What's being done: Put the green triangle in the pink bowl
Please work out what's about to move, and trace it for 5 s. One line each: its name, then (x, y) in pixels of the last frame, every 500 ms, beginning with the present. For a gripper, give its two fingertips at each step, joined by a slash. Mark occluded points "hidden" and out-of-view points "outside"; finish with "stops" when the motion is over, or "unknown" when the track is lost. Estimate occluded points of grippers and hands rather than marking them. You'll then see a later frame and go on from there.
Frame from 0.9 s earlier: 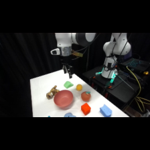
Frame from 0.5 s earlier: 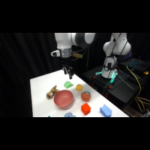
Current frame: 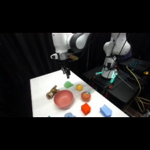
green triangle block: (68, 85) (68, 85) (68, 85) (68, 85) (68, 85) (69, 85) (69, 85) (69, 85) (68, 84) (66, 83) (65, 83)
gripper: (65, 74)/(68, 78) (65, 74)/(68, 78) (64, 75)/(66, 79) (65, 78)/(66, 82) (67, 81)/(68, 85) (68, 82)/(70, 86) (69, 83)/(70, 85) (69, 83)/(70, 85) (68, 83)/(69, 84) (66, 80)/(67, 81) (66, 81)/(68, 83)

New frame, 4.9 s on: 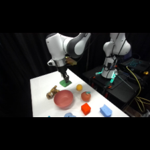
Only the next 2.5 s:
green triangle block: (66, 83) (64, 87) (61, 90) (59, 91) (62, 96) (64, 101)
gripper: (66, 81)/(67, 82) (65, 84)/(67, 86) (62, 87)/(63, 89) (60, 88)/(62, 90) (57, 84)/(63, 91) (57, 84)/(62, 90)

